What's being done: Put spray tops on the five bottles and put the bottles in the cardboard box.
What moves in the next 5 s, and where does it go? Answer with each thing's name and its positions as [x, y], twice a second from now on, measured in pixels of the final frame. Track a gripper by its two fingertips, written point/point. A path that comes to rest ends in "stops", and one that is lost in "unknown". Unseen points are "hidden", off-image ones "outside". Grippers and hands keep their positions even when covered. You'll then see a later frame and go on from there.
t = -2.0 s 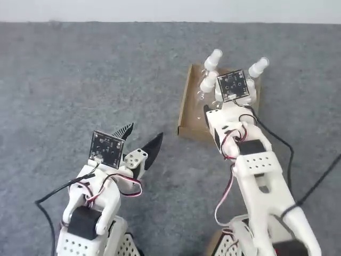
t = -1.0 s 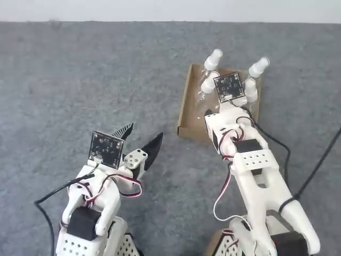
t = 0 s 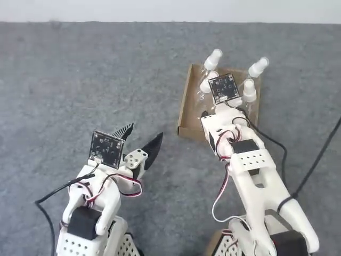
left gripper: [133, 123]/[163, 133] [133, 123]/[163, 133] [133, 123]/[163, 133] [119, 128]/[144, 134] [106, 133]/[125, 134] [97, 137]/[110, 136] [104, 145]/[114, 144] [108, 157]/[116, 157] stops
right gripper: [206, 111]/[231, 111] [206, 107]/[231, 107] [206, 103]/[232, 103] [219, 117]/[242, 117] [231, 132]/[252, 132] [242, 145]/[259, 145] [246, 154]/[254, 154] [244, 163]/[250, 162] [241, 175]/[247, 174] stops

